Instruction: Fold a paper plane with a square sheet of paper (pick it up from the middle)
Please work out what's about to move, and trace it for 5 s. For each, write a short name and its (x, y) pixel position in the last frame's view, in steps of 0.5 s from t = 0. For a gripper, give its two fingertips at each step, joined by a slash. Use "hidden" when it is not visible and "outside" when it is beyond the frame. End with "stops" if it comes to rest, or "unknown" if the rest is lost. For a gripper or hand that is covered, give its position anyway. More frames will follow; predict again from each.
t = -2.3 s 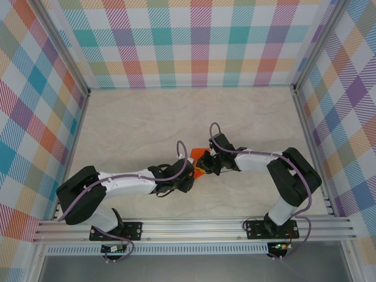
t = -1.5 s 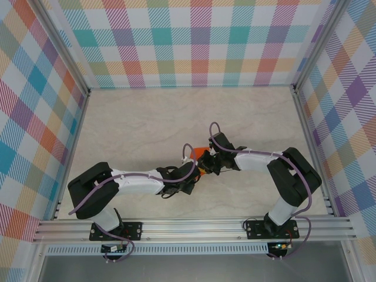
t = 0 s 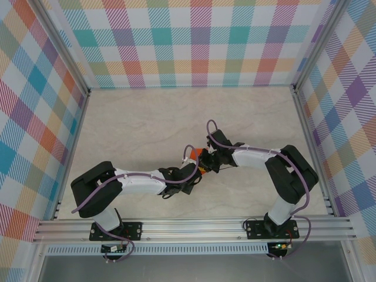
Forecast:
robot's right gripper: (195, 166)/(197, 167) (196, 167)/(197, 167) (196, 167)/(197, 167) (196, 167)/(197, 167) (196, 166)/(196, 167) (195, 166)/(197, 167) (202, 156)/(211, 160) (203, 164)/(207, 166) (190, 164)/(192, 165) stops

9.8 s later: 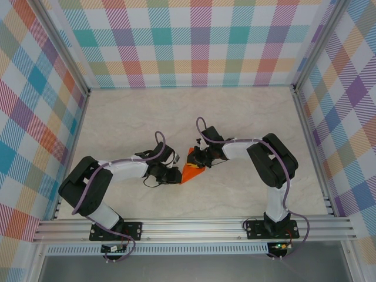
robot's left gripper: (177, 182)/(180, 182) (177, 182)/(180, 182) (177, 182)/(180, 183) (171, 182)/(174, 183) (184, 173)/(187, 173) (185, 178)/(187, 177) (182, 181)/(184, 180) (181, 177)/(183, 176) (183, 181)/(186, 180) (179, 185)/(182, 185) (182, 170)/(184, 169)

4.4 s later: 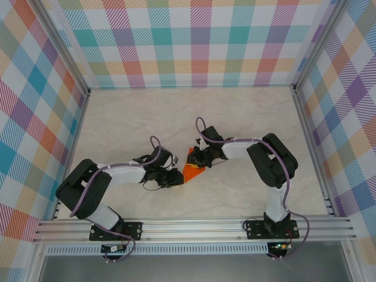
robot's left gripper: (180, 184)/(183, 183) (179, 173)/(181, 172) (187, 175)/(188, 174) stops
robot's right gripper: (188, 164)/(190, 165) (188, 164)/(190, 165) (188, 164)/(190, 165) (192, 156)/(194, 157) (189, 162)/(190, 162) (191, 163)/(192, 164) (197, 156)/(198, 157) (203, 148)/(204, 148) (205, 143)/(206, 144) (191, 160)/(191, 160) (198, 157)/(199, 158)

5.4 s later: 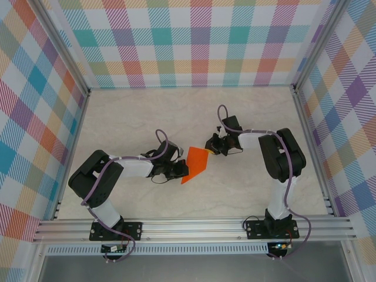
robot's left gripper: (187, 174)/(187, 174) (187, 174)/(187, 174) (187, 174)/(187, 174) (185, 171)/(186, 171) (188, 176)/(190, 175) (184, 181)/(186, 180) (175, 179)/(177, 178) (178, 170)/(184, 168) stops
robot's right gripper: (205, 149)/(206, 149) (201, 147)/(202, 147) (194, 161)/(195, 161) (194, 161)/(194, 162) (194, 161)/(194, 162) (194, 161)/(194, 162) (193, 161)/(194, 161) (198, 155)/(203, 157) (201, 164)/(206, 168) (201, 165)/(206, 169) (198, 164)/(203, 168)

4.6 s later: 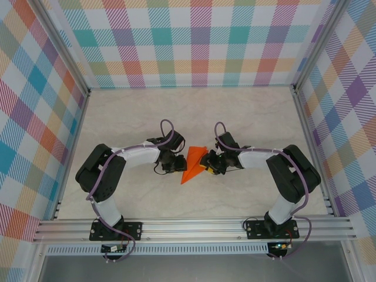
orange folded paper: (195, 162) (195, 162) (194, 162) (194, 160) (217, 158) (213, 165) (203, 168) (201, 168) stops
robot's left gripper: (180, 171)/(185, 170) (180, 171)/(184, 170) (180, 171)/(183, 170) (178, 171)/(182, 170) (161, 167)/(165, 166) (142, 165)/(151, 162) (145, 168)/(154, 165) (160, 168)/(170, 165) (171, 169)/(181, 167) (176, 168)/(185, 166) (175, 165)/(183, 162)
robot's right gripper: (200, 165)/(205, 169) (197, 163)/(202, 167) (193, 162)/(197, 165) (193, 161)/(193, 161) (212, 149)/(213, 149) (215, 164)/(216, 163) (189, 166)/(201, 165) (202, 158)/(212, 161) (206, 160)/(209, 161) (208, 156)/(213, 159) (197, 172)/(199, 172)

